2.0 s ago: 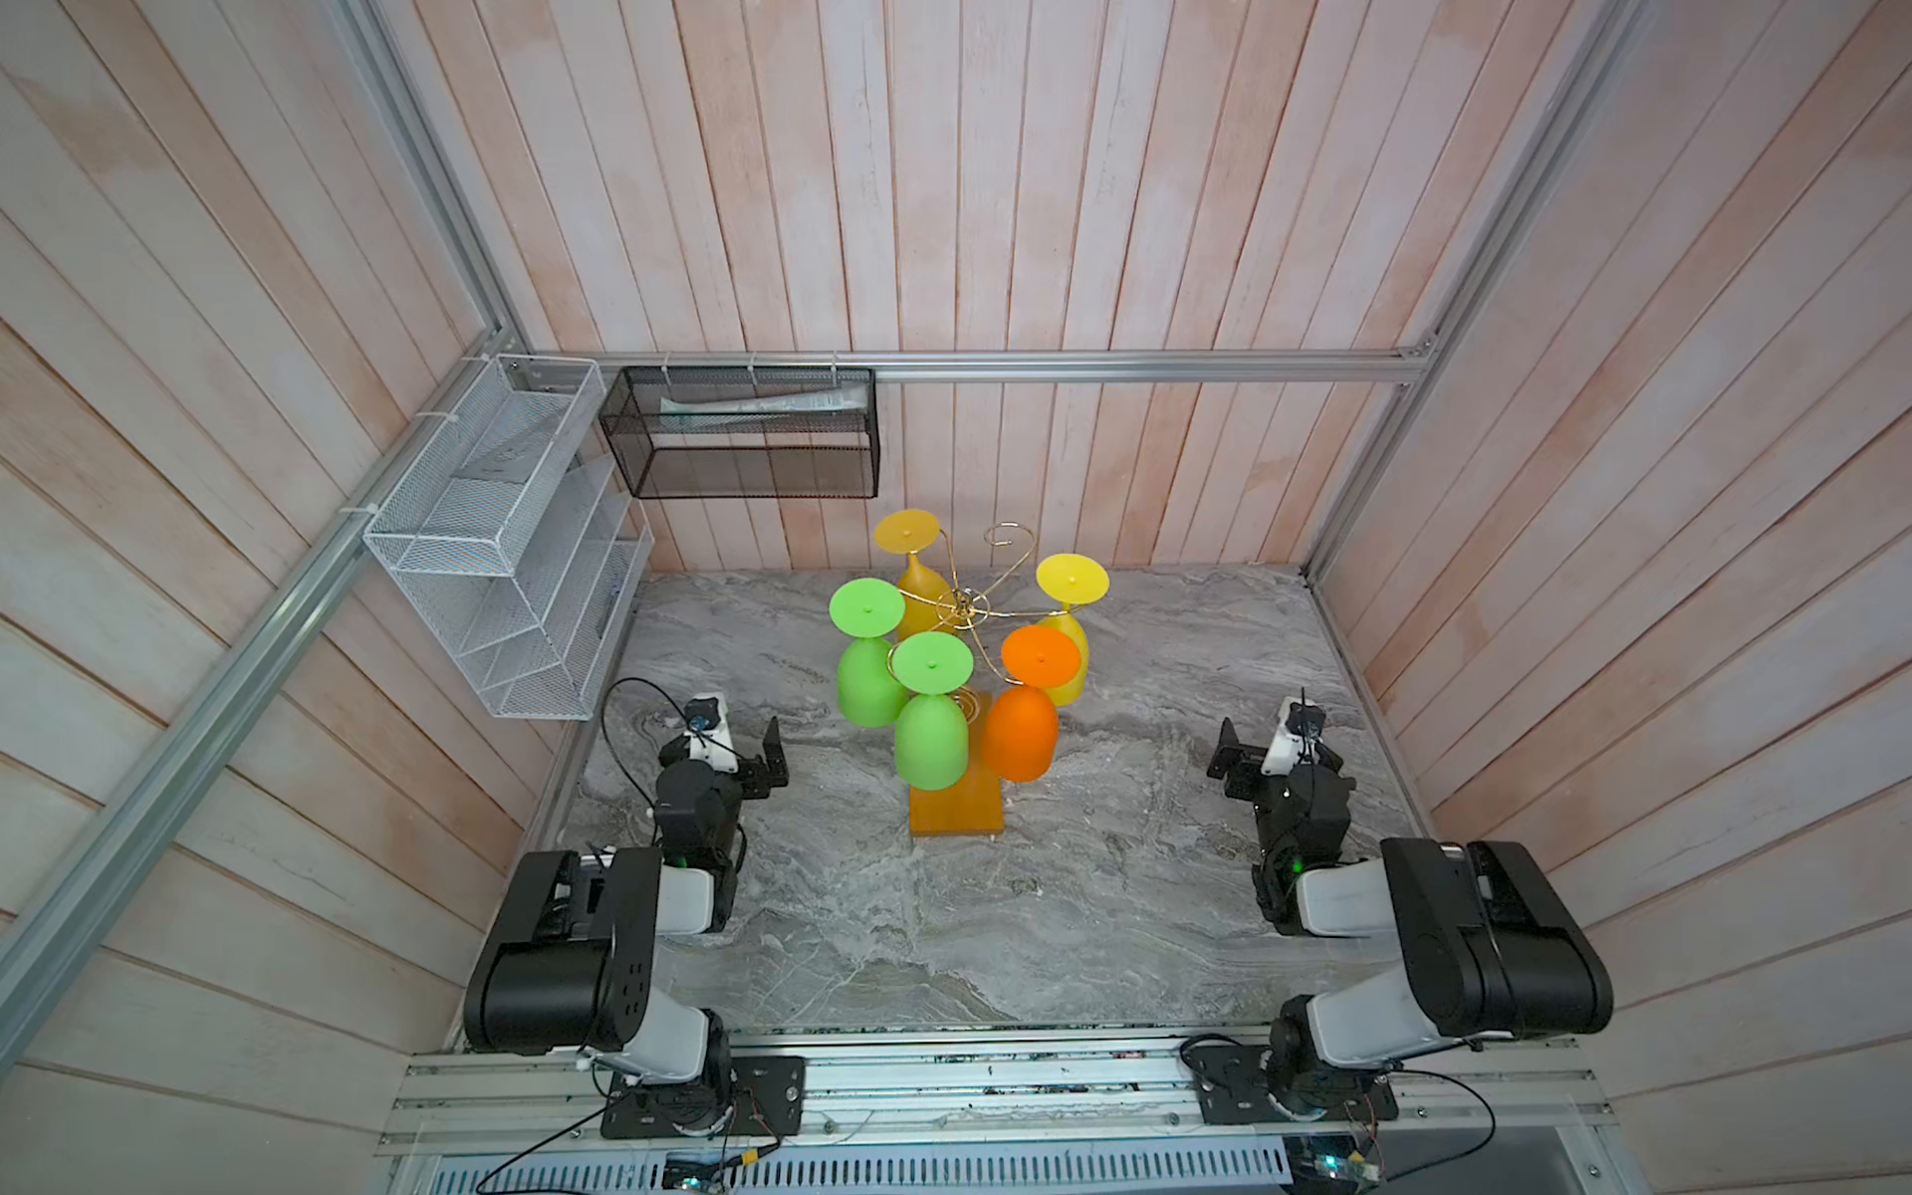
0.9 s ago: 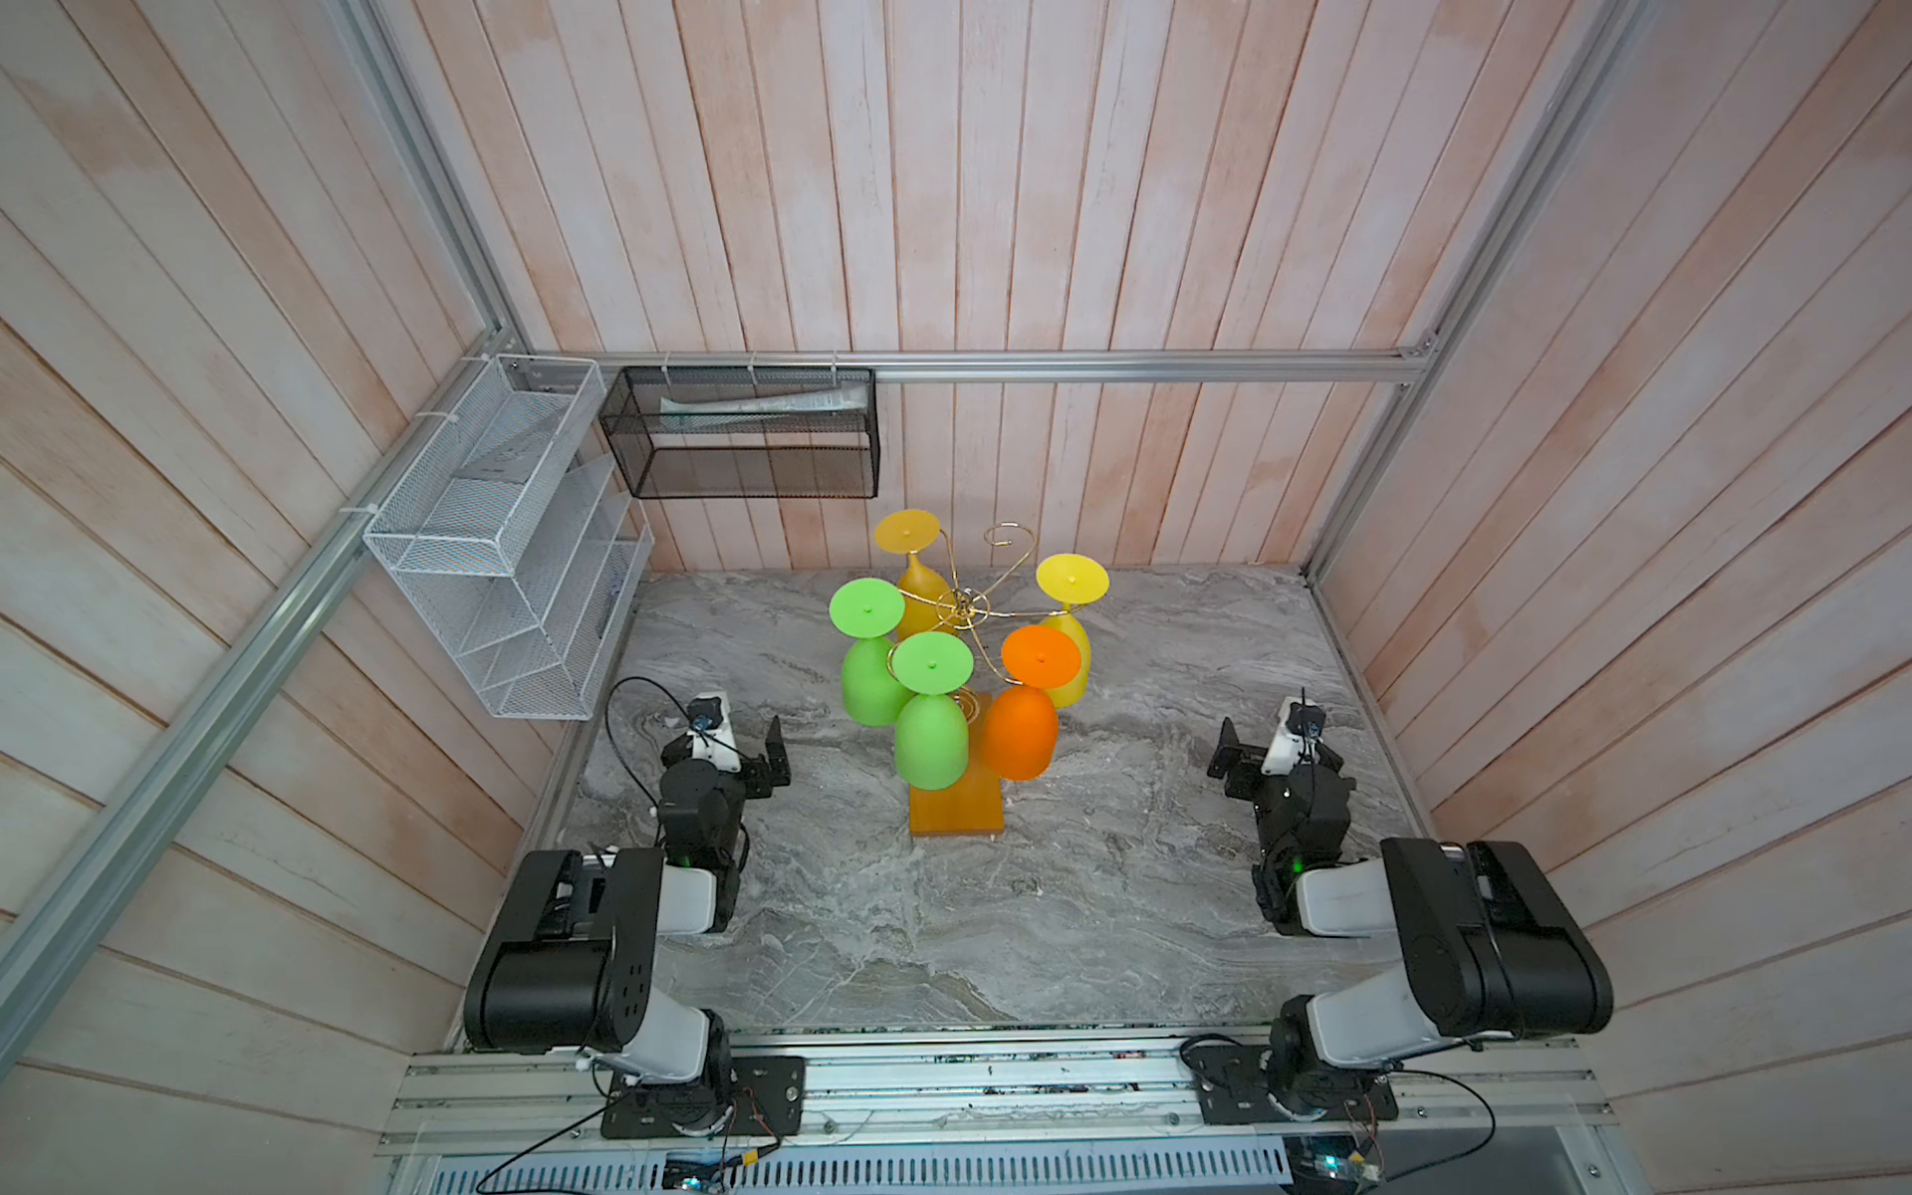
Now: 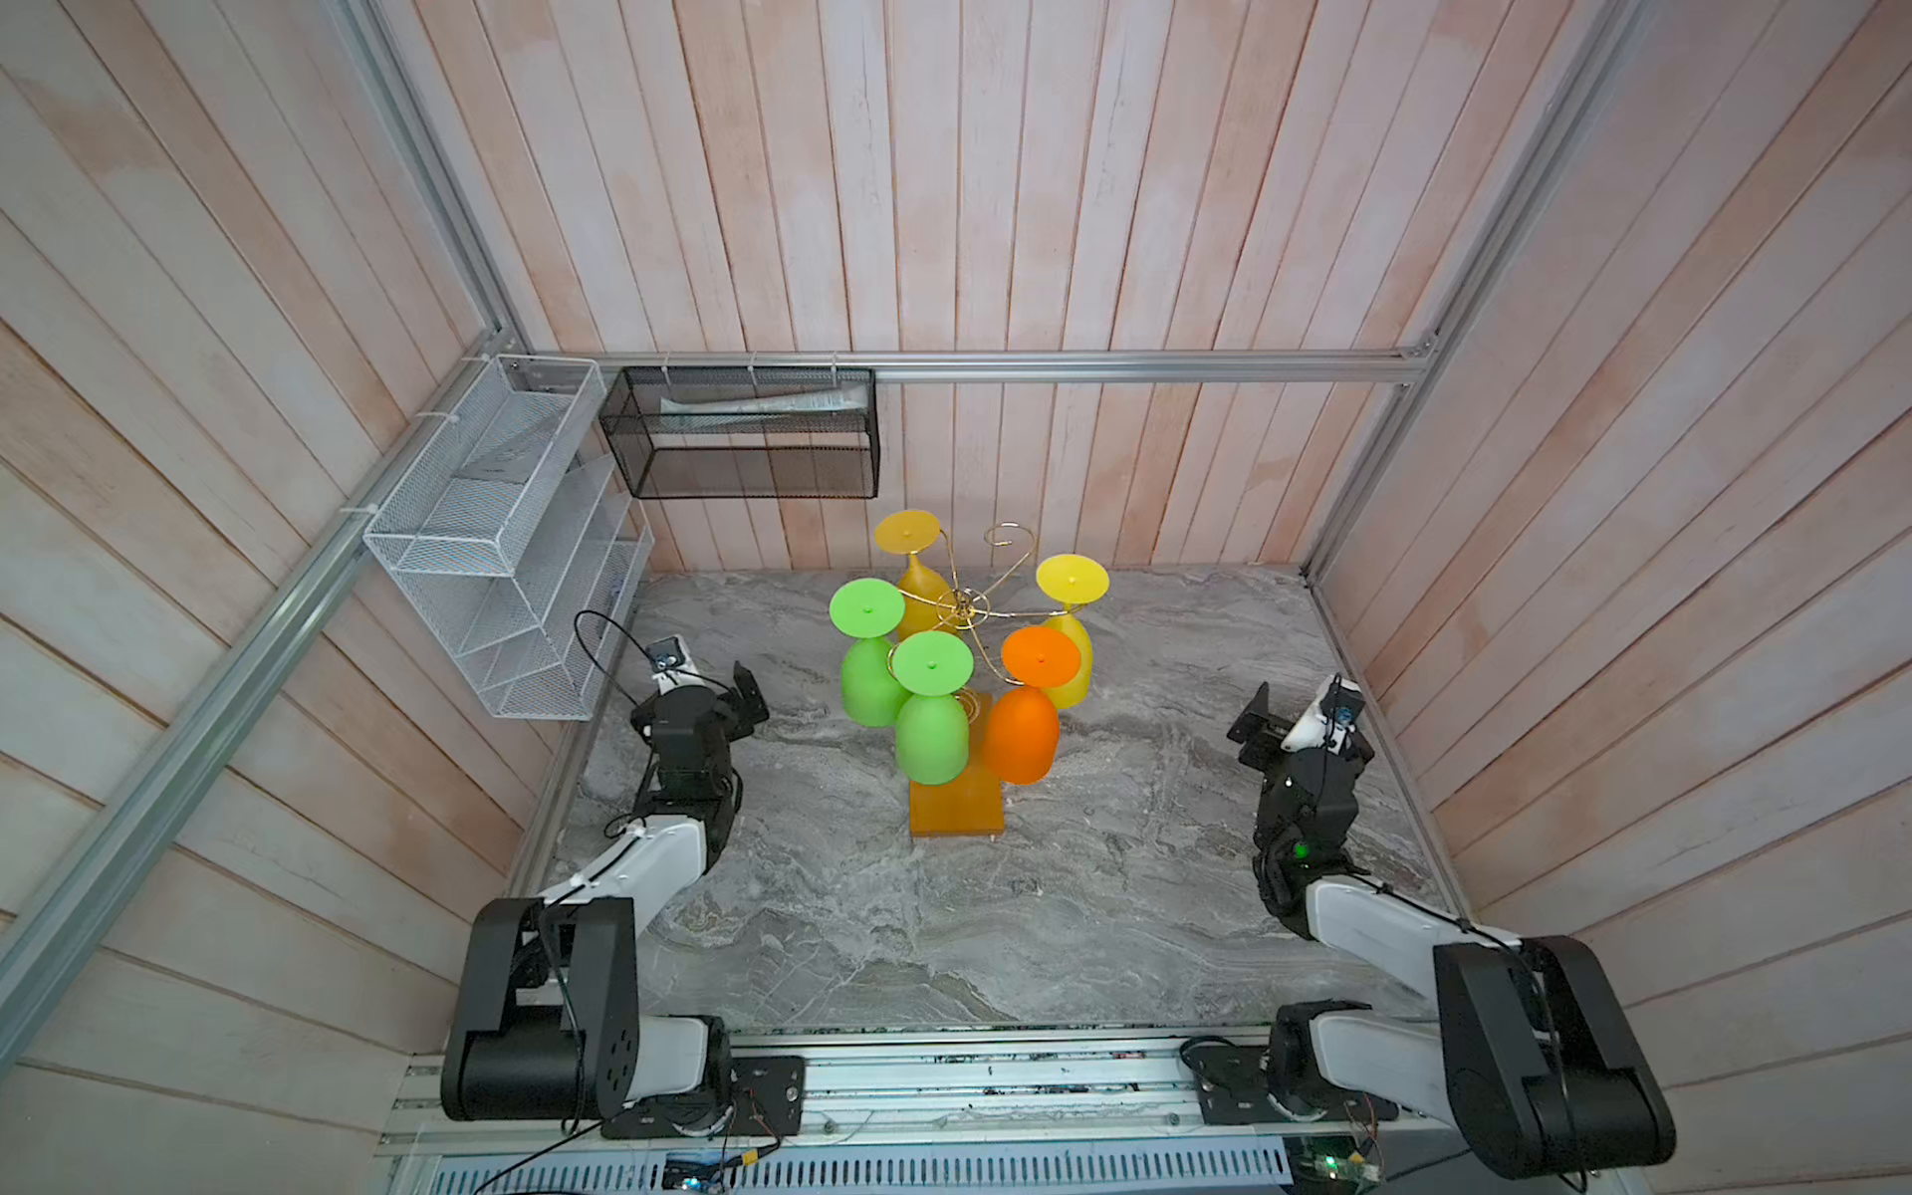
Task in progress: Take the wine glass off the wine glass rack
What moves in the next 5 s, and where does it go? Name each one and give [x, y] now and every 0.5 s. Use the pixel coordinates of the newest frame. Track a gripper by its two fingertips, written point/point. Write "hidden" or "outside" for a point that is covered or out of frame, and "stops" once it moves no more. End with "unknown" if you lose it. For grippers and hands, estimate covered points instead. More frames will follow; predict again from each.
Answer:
orange wine glass: [1025, 708] [1025, 708] [1025, 708] [1024, 707] [1022, 703] [1004, 699] [968, 692] [949, 671] [931, 651] stops
gold wire rack with wooden base: [962, 711] [962, 711] [962, 711] [962, 711] [962, 711] [954, 709] [922, 701] [901, 696] [881, 691] stops
green wine glass: [932, 711] [932, 711] [932, 711] [932, 711] [932, 711] [920, 707] [885, 693] [869, 693] [853, 693] stops
green wine glass: [869, 654] [869, 654] [869, 654] [869, 654] [869, 654] [862, 652] [829, 644] [806, 648] [783, 653] stops
amber wine glass: [920, 583] [920, 583] [920, 583] [920, 583] [920, 583] [914, 580] [882, 571] [847, 574] [813, 576] stops
yellow wine glass: [1064, 633] [1064, 633] [1064, 633] [1064, 633] [1064, 633] [1054, 632] [1020, 623] [989, 609] [958, 595] stops
robot's left gripper: [664, 691]/[737, 666] [686, 694]/[751, 664] [701, 700]/[762, 670] [704, 702]/[764, 671] [704, 702]/[764, 670] [698, 706]/[759, 674] [693, 709]/[754, 676] [685, 712]/[746, 679] [681, 714]/[741, 680] [695, 735]/[750, 697] [702, 768]/[749, 725]
robot's right gripper: [1265, 687]/[1340, 715] [1178, 706]/[1234, 732] [1055, 798]/[1109, 796] [1003, 821]/[1051, 809] [974, 813]/[1018, 807] [959, 795]/[995, 796] [926, 763]/[956, 768] [896, 723]/[921, 732] [891, 680]/[911, 692] [943, 694]/[963, 707] [965, 711]/[988, 721]

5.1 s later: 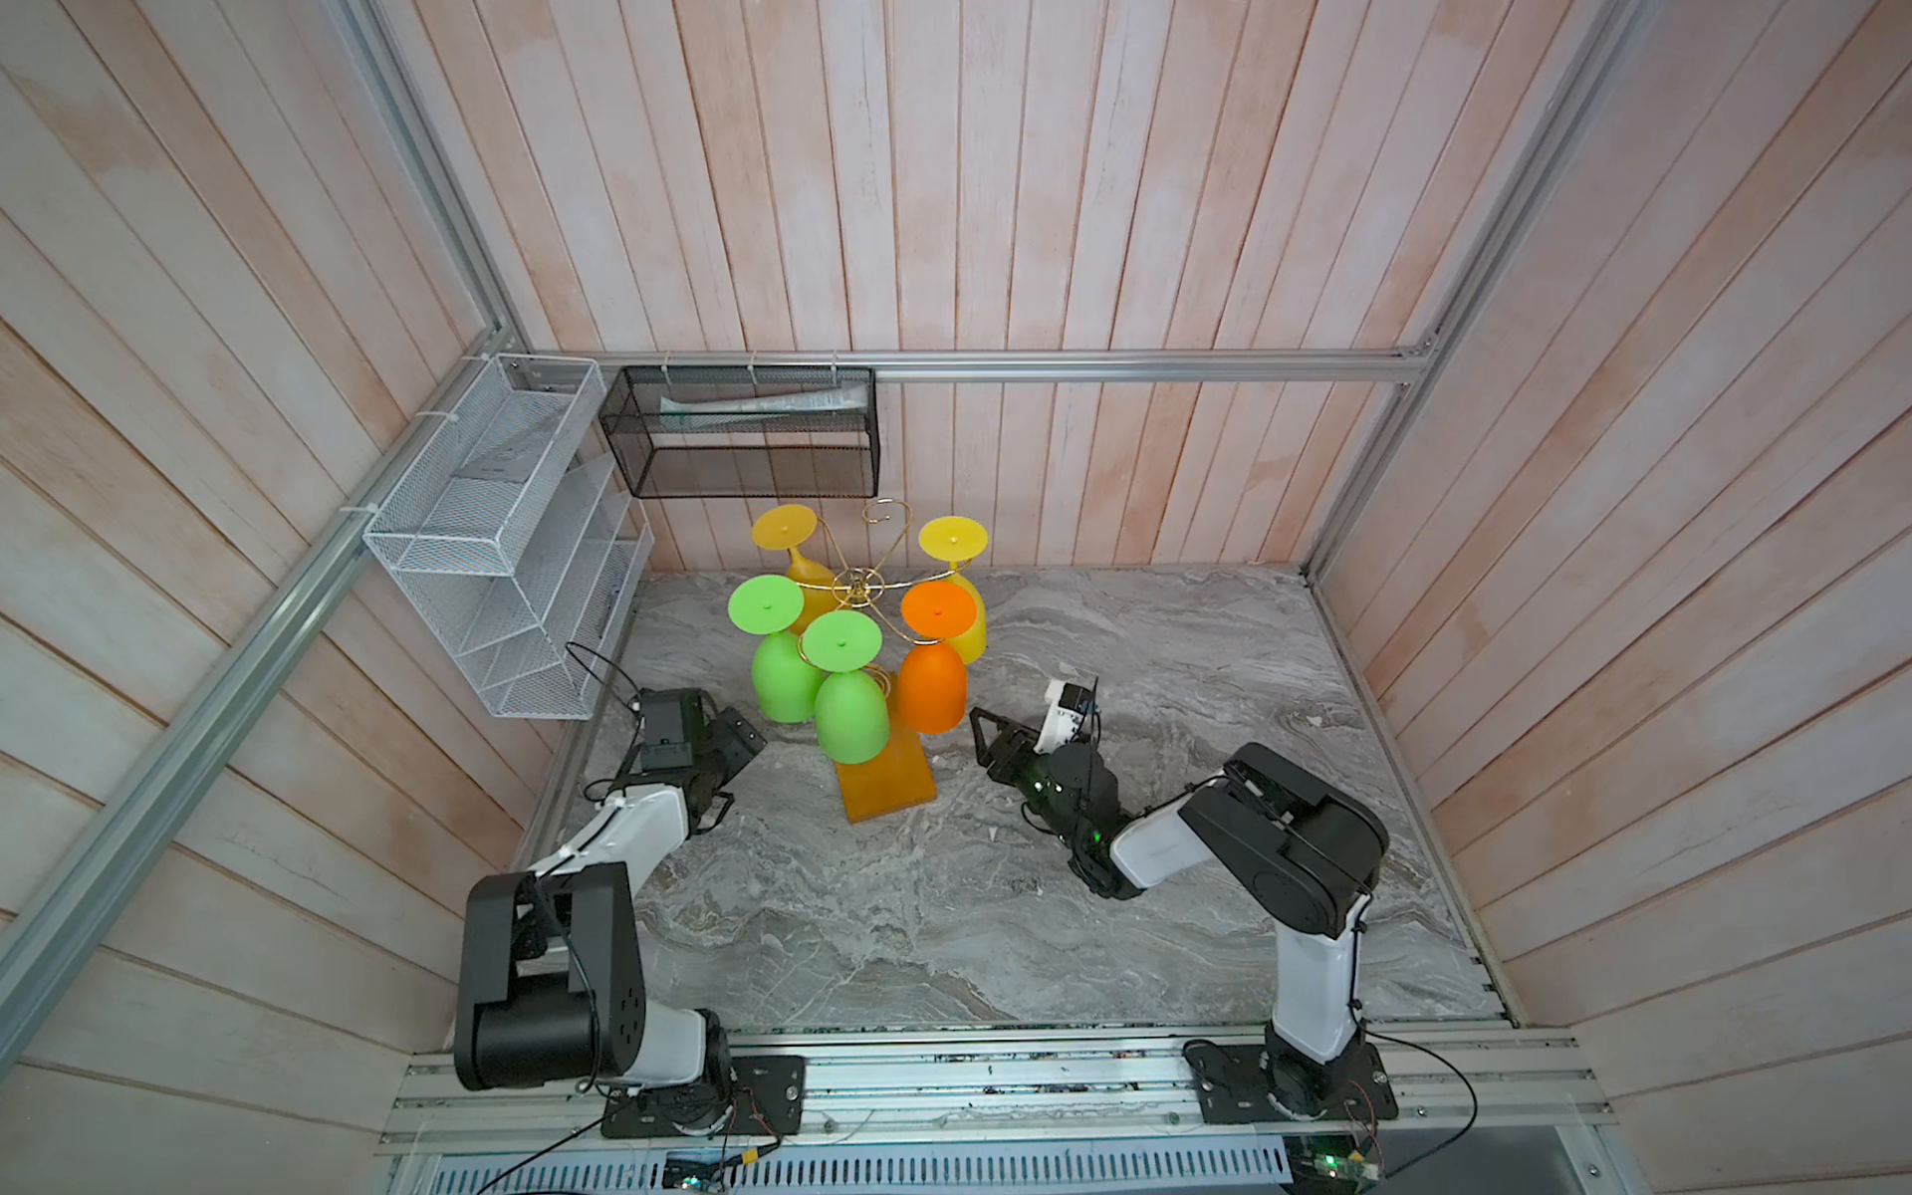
robot's left gripper: [701, 774]/[748, 729] [695, 798]/[743, 752] [664, 777]/[721, 733] [672, 740]/[743, 719] [720, 711]/[790, 724] [769, 725]/[831, 757] [793, 730]/[853, 768] [788, 727]/[850, 763] stops
robot's right gripper: [972, 712]/[995, 721] [1030, 715]/[1052, 727] [1075, 683]/[1094, 699] [1039, 642]/[1054, 658] [1016, 608]/[1027, 624] [980, 597]/[990, 613] [969, 593]/[974, 602] [964, 595]/[966, 599] stops

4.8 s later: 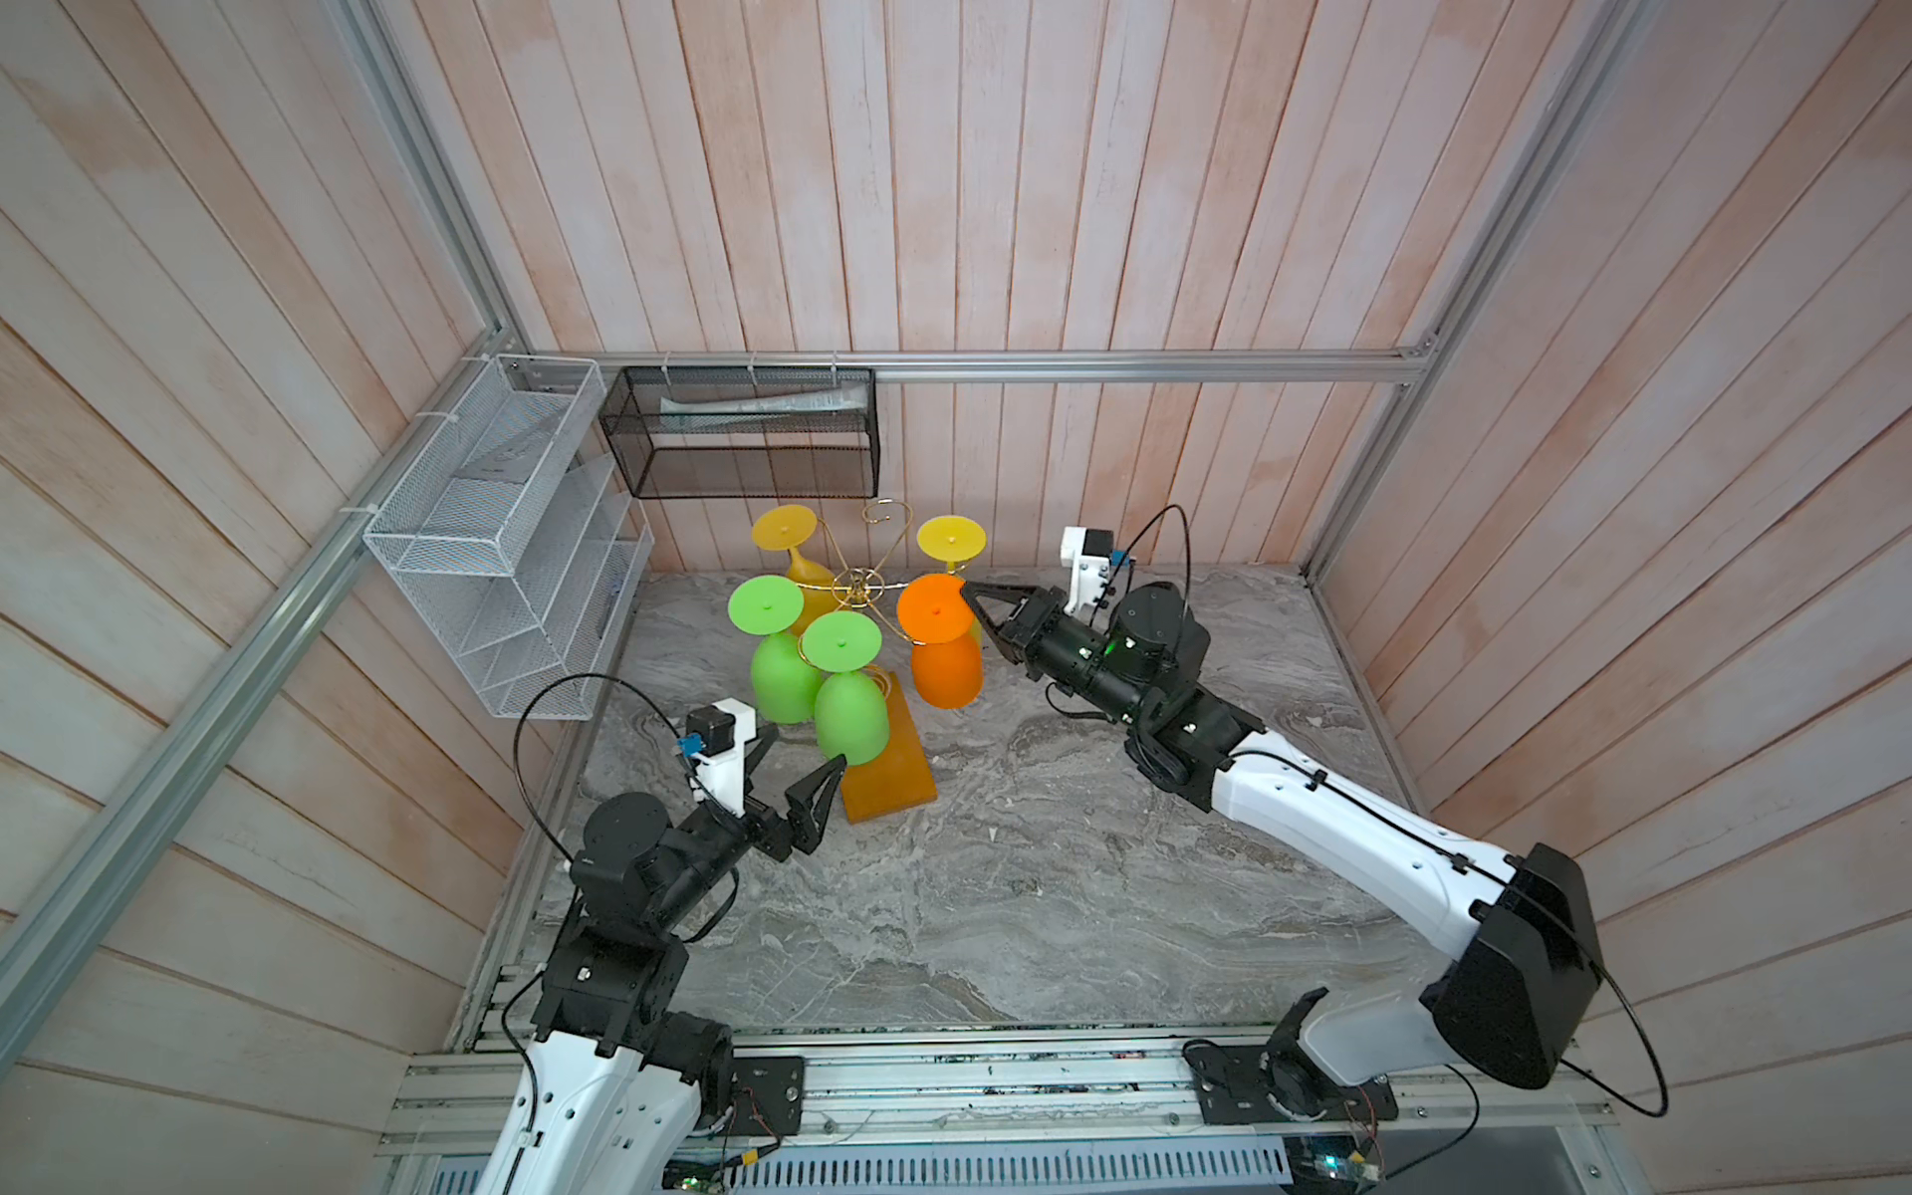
orange wine glass: [941, 642] [935, 648] [919, 648] [931, 631] [957, 623] [986, 645] [1013, 673] [1029, 724] [1004, 786] [980, 809] [974, 813]
robot's left gripper: [779, 728]/[843, 759] [776, 729]/[841, 759] [777, 730]/[841, 759] [777, 731]/[841, 760] [778, 731]/[843, 760] [781, 733]/[845, 761] [788, 740]/[852, 764] [781, 764]/[843, 768] [797, 813]/[847, 789] [824, 854]/[859, 809] [851, 858]/[872, 816]
robot's right gripper: [963, 587]/[963, 588] [956, 595]/[956, 595] [933, 601]/[934, 602] [940, 577]/[941, 578] [973, 563]/[974, 564] [1009, 588]/[1010, 589] [1037, 619]/[1038, 620] [1040, 681]/[1041, 681] [984, 763]/[985, 762] [954, 800]/[956, 799] [955, 800]/[956, 799]

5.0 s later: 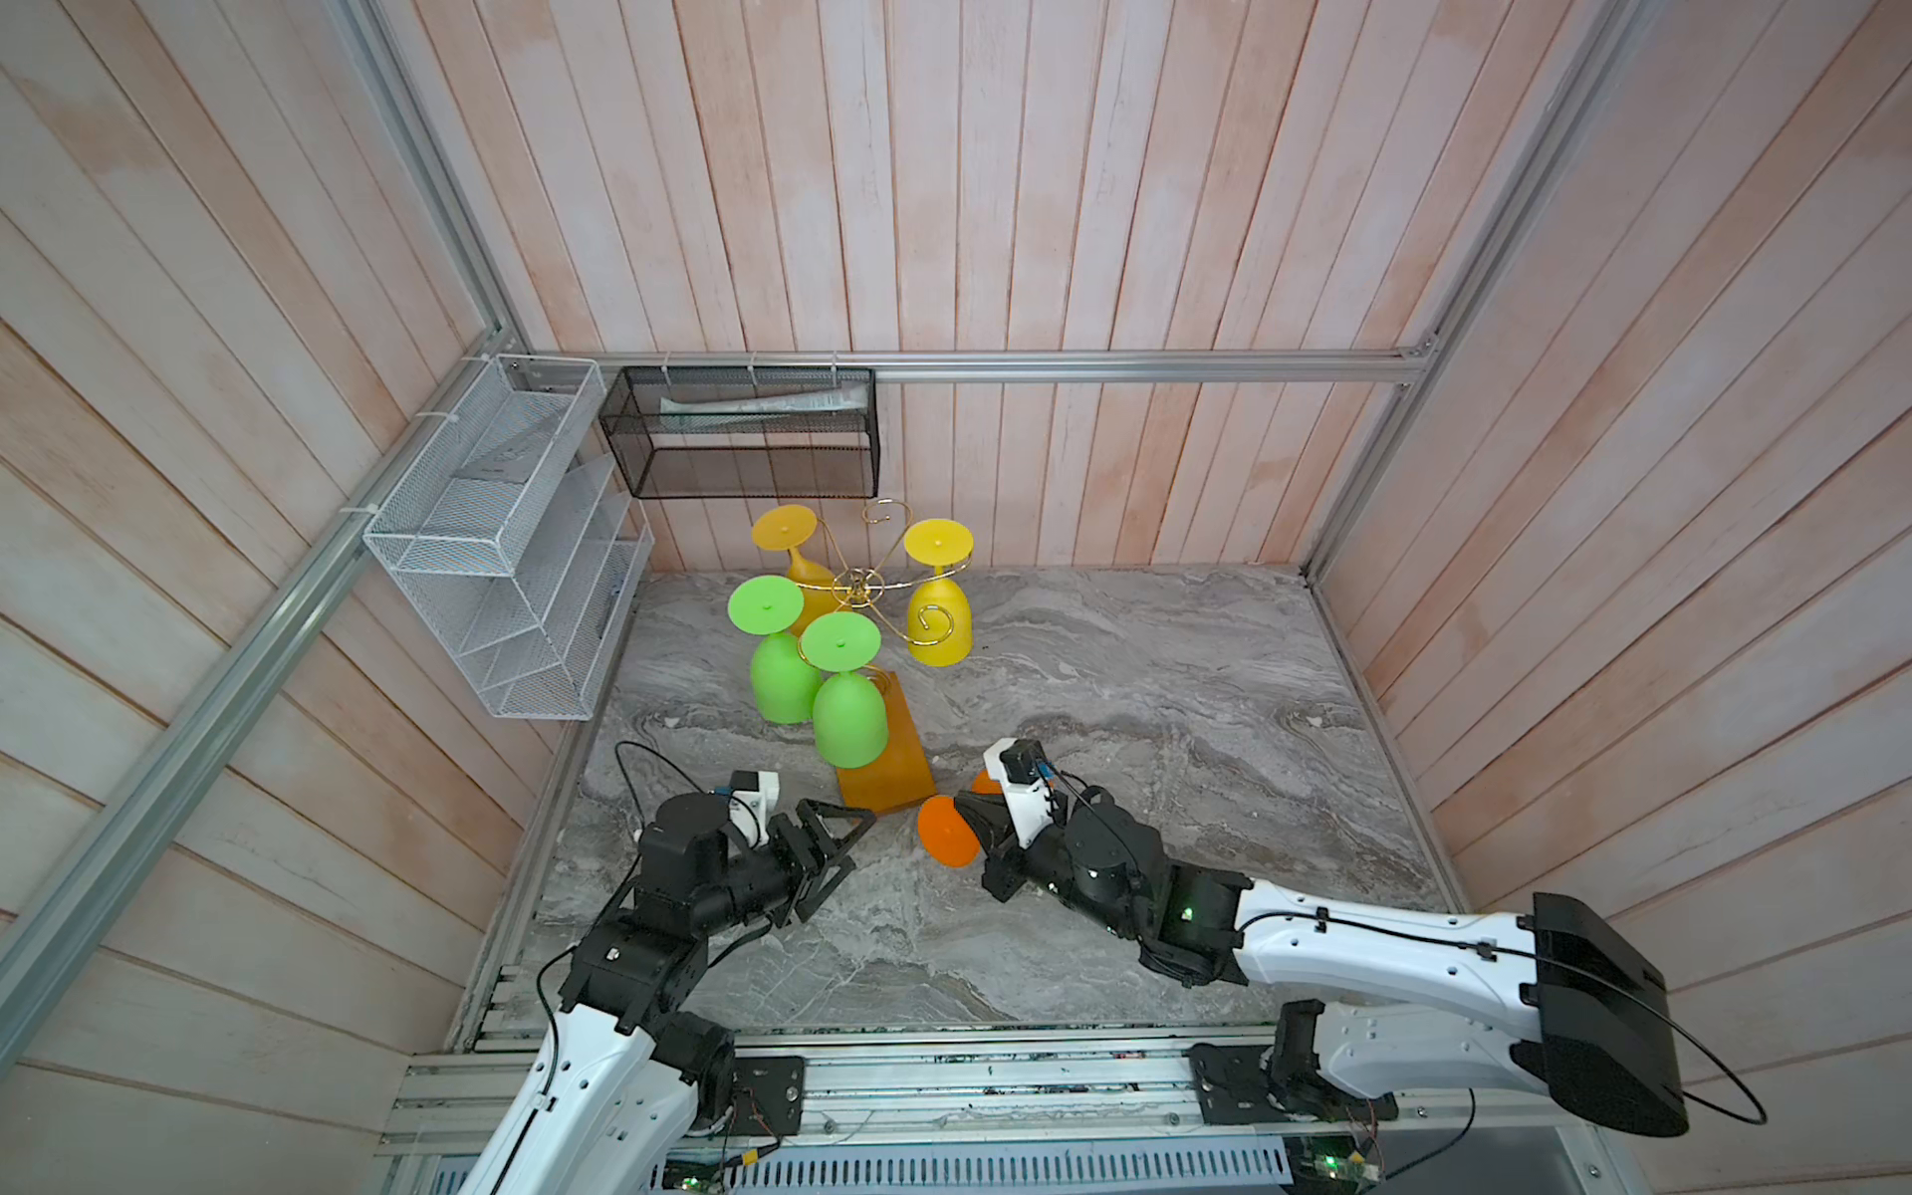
orange wine glass: [974, 813] [1004, 780] [1016, 774] [1019, 768] [1019, 770] [1015, 772] [1004, 774] [1001, 782] [1009, 803] [1017, 823] [1076, 835]
robot's left gripper: [852, 858]/[874, 817] [898, 837]/[915, 823] [953, 826]/[973, 823] [963, 790]/[978, 791] [967, 779]/[981, 780] [969, 774]/[980, 774] [973, 770]/[978, 770] [972, 774]/[973, 774] [967, 785]/[968, 786] [997, 830]/[998, 831] [1085, 878]/[1086, 880]
robot's right gripper: [956, 800]/[957, 798] [988, 754]/[989, 754] [1010, 740]/[1011, 740] [1020, 733]/[1021, 733] [1022, 733]/[1023, 732] [1021, 737]/[1021, 736] [1017, 737]/[1018, 736] [1016, 741]/[1017, 740] [1045, 746]/[1055, 745] [1081, 753]/[1094, 759] [1159, 763]/[1172, 777]

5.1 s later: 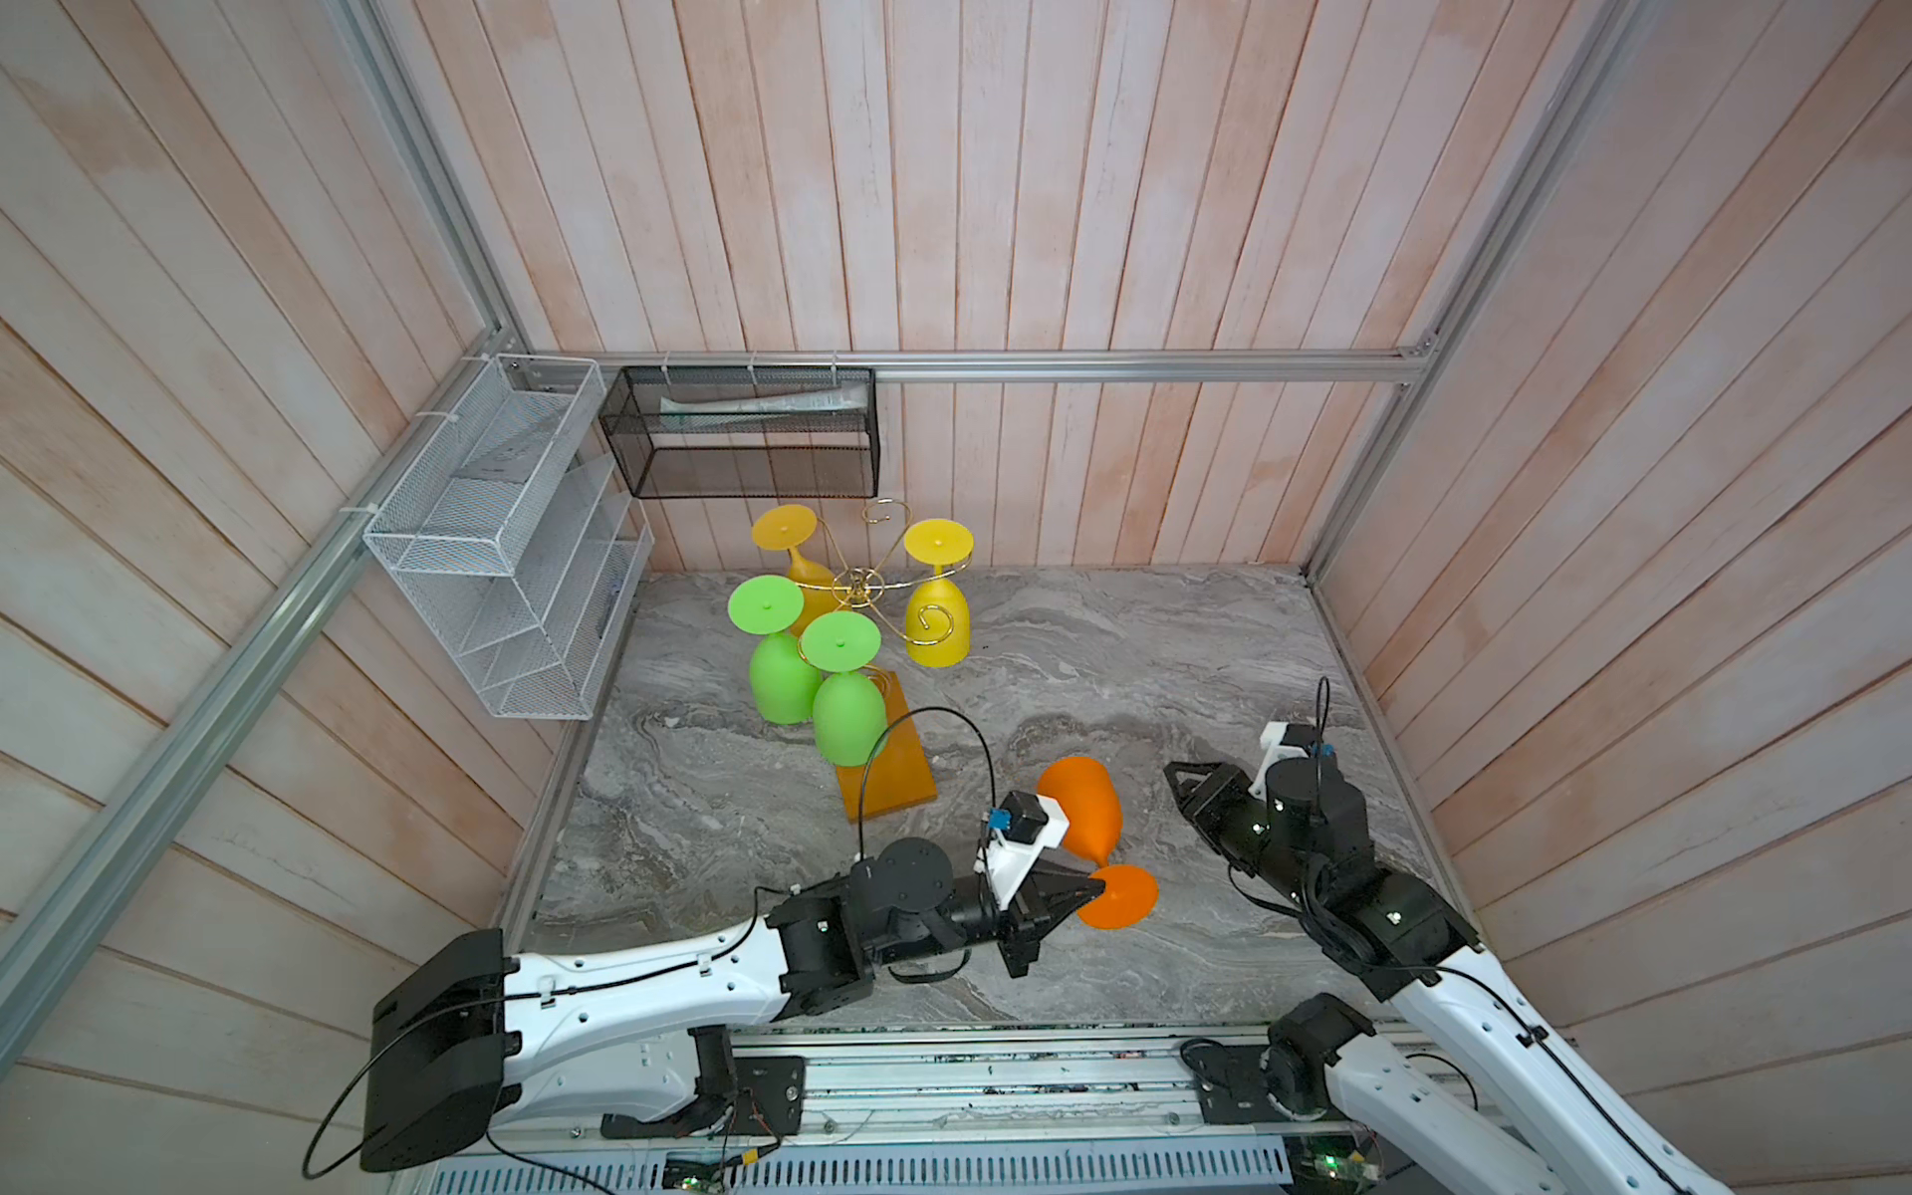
orange wine glass: [1090, 836] [1079, 786] [1084, 762] [1096, 754] [1102, 741] [1111, 741] [1108, 744] [1106, 747] [1103, 749] [1117, 744] [1143, 742]
robot's left gripper: [1100, 882]/[1101, 884] [1106, 852]/[1108, 854] [1121, 835]/[1122, 837] [1124, 827]/[1125, 829] [1135, 819]/[1136, 820] [1146, 821]/[1147, 822] [1145, 823]/[1146, 825] [1138, 804]/[1158, 844] [1127, 787]/[1161, 844] [1108, 770]/[1153, 835] [1089, 729]/[1143, 784]
robot's right gripper: [1170, 766]/[1182, 781] [1203, 785]/[1215, 804] [1215, 789]/[1225, 809] [1199, 791]/[1208, 812] [1178, 792]/[1185, 811] [1169, 798]/[1172, 806] [1166, 803]/[1167, 805] [1166, 804]/[1166, 805] [1177, 794]/[1177, 796] [1192, 785]/[1192, 786] [1216, 788]/[1217, 789]

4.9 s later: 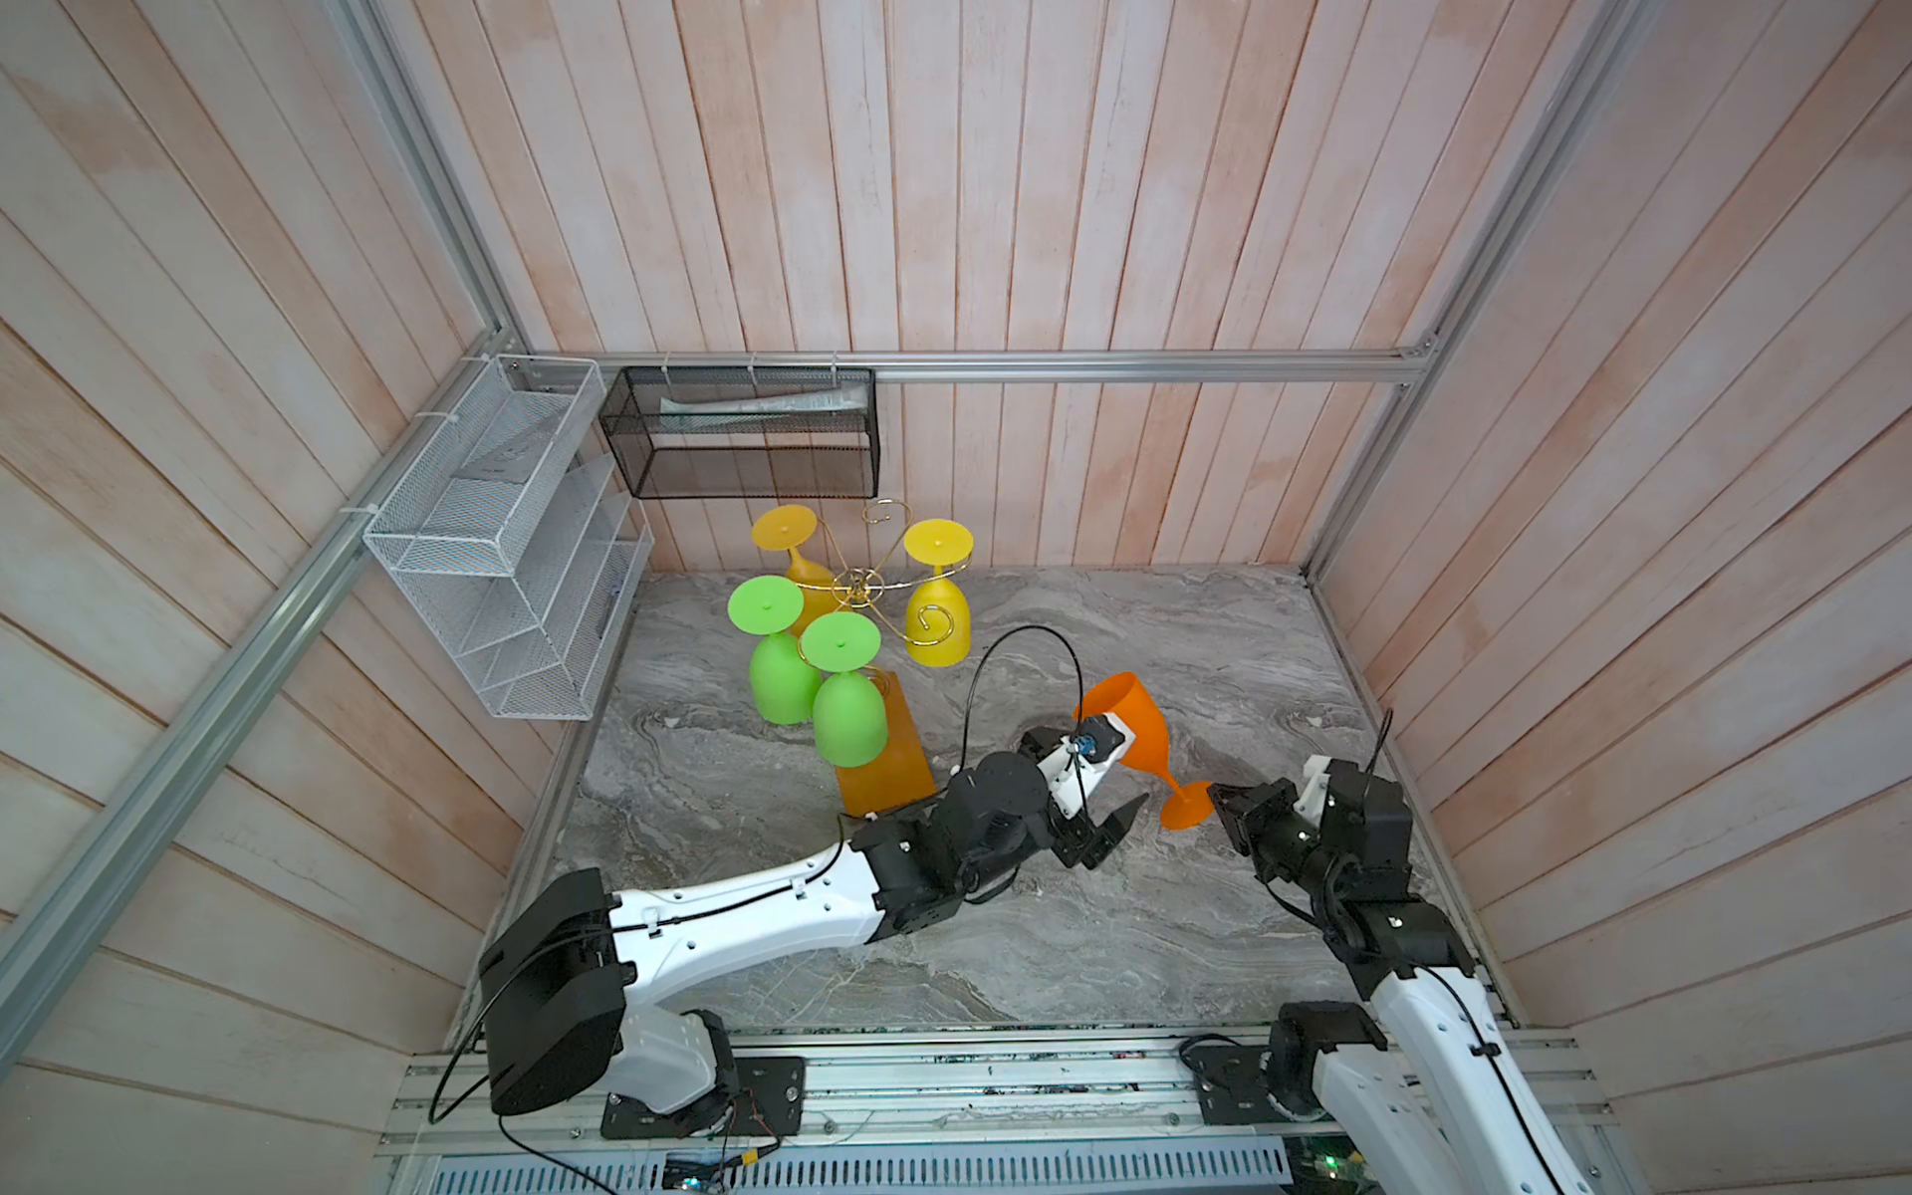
orange wine glass: [1141, 744] [1150, 735] [1153, 728] [1152, 721] [1145, 713] [1138, 705] [1127, 702] [1102, 717] [1084, 728] [1081, 736] [1087, 746]
robot's left gripper: [1090, 739]/[1144, 797] [1103, 690]/[1154, 734] [1133, 677]/[1175, 706] [1138, 690]/[1170, 709] [1144, 701]/[1160, 710] [1152, 704]/[1153, 705] [1137, 700]/[1138, 701] [1104, 742]/[1106, 743] [1109, 735]/[1111, 736] [1113, 747]/[1116, 749] [1112, 744]/[1133, 762]
robot's right gripper: [1213, 787]/[1213, 788] [1225, 778]/[1226, 779] [1230, 769]/[1230, 770] [1232, 761]/[1233, 762] [1235, 755]/[1236, 756] [1240, 746]/[1241, 747] [1256, 714]/[1278, 737] [1247, 730]/[1276, 757] stops

